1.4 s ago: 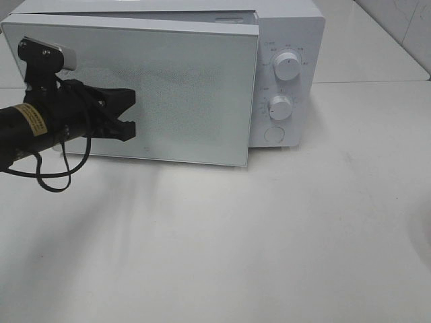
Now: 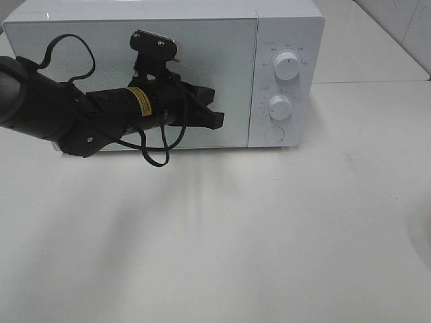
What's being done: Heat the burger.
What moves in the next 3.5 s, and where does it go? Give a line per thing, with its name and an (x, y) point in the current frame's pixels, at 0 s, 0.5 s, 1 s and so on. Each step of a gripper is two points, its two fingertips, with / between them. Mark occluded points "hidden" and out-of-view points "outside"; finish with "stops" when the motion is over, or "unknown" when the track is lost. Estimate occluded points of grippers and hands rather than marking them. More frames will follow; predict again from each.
black robot gripper: (223, 120)/(214, 95) (218, 112)/(209, 90) (159, 167)/(166, 160) (61, 214)/(69, 204) outside outside outside outside

